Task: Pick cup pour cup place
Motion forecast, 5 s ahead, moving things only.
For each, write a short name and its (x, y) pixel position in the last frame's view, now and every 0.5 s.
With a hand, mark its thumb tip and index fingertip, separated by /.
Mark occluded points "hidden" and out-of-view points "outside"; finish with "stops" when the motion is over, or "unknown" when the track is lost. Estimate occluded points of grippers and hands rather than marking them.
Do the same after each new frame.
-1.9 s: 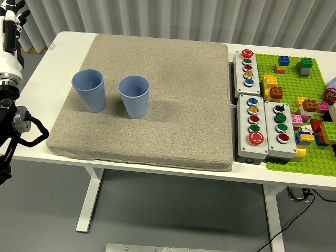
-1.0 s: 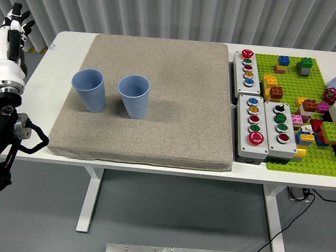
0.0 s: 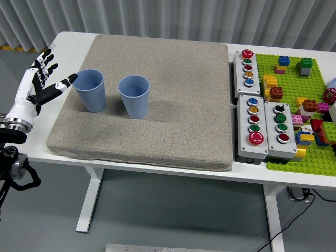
white and black robot hand: (76, 75)/(50, 50) (79, 87)/(56, 62) (83, 94)/(60, 69) (87, 98)/(64, 74) (91, 99)/(69, 76) (95, 97)/(72, 75) (98, 96)/(75, 73) (99, 96)/(76, 73) (100, 98)/(77, 76) (102, 96)/(78, 74) (102, 93)/(79, 71)

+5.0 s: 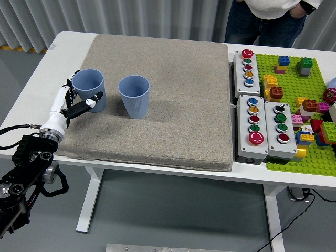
blue ribbed plastic cup: (90, 90) (90, 90) (90, 90) (90, 90) (91, 89) (90, 89) (90, 89) (90, 91) (86, 83) (83, 69) (94, 58)
white and black robot hand: (102, 93)/(79, 71) (103, 93)/(80, 74) (104, 95)/(81, 76) (105, 94)/(82, 77) (105, 91)/(83, 75) (103, 92)/(83, 76) (103, 90)/(83, 76) (103, 91)/(83, 77) (100, 85)/(79, 69) (99, 75)/(76, 54) (108, 71)/(92, 39)

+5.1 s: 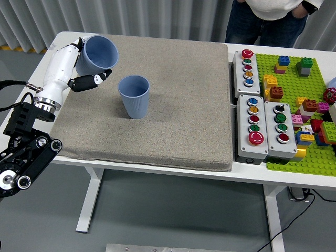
blue ribbed plastic cup: (96, 57) (103, 61) (107, 66) (110, 68) (113, 64) (115, 63) (115, 62) (113, 63) (112, 64) (116, 62) (118, 61)
white and black robot hand: (111, 71)/(96, 37) (115, 79)/(106, 43) (117, 84)/(111, 48) (119, 85)/(116, 49) (121, 82)/(120, 45) (122, 80)/(122, 43) (122, 79)/(123, 43) (119, 81)/(120, 44) (119, 81)/(120, 45) (122, 79)/(123, 42) (124, 78)/(126, 41)

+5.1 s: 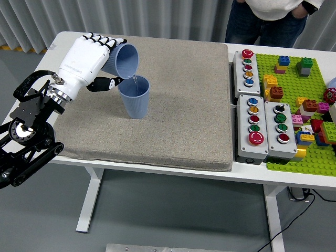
white and black robot hand: (124, 78)/(126, 41) (121, 80)/(124, 44) (121, 82)/(125, 46) (120, 84)/(124, 49) (119, 83)/(123, 48) (118, 82)/(122, 47) (116, 81)/(121, 46) (118, 82)/(123, 47) (118, 82)/(124, 47) stops

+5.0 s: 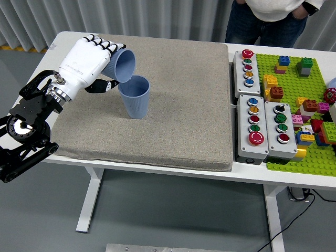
blue ribbed plastic cup: (117, 65) (120, 67) (121, 65) (122, 65) (121, 65) (122, 67) (120, 64) (120, 64) (124, 56) (110, 41) (91, 43)
white and black robot hand: (119, 81)/(125, 46) (122, 84)/(129, 49) (122, 82)/(130, 47) (122, 82)/(130, 46) (122, 81)/(130, 46) (122, 83)/(131, 49) (121, 81)/(129, 46) (120, 81)/(129, 46) (124, 74)/(132, 36) (120, 61)/(116, 20) (107, 55)/(88, 22)

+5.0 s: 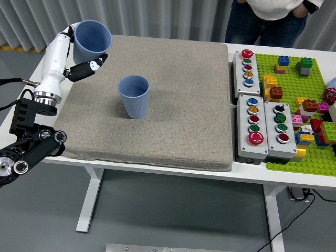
blue ribbed plastic cup: (91, 43) (83, 69) (86, 91) (88, 91) (89, 93) (91, 93) (93, 95) stops
white and black robot hand: (107, 55)/(88, 22) (99, 74)/(76, 54) (100, 90)/(78, 77) (102, 91)/(80, 76) (104, 93)/(82, 78) (106, 92)/(83, 77) (108, 92)/(83, 74) (110, 94)/(84, 74) (104, 98)/(75, 75) (90, 90)/(58, 65) (82, 45)/(43, 16)

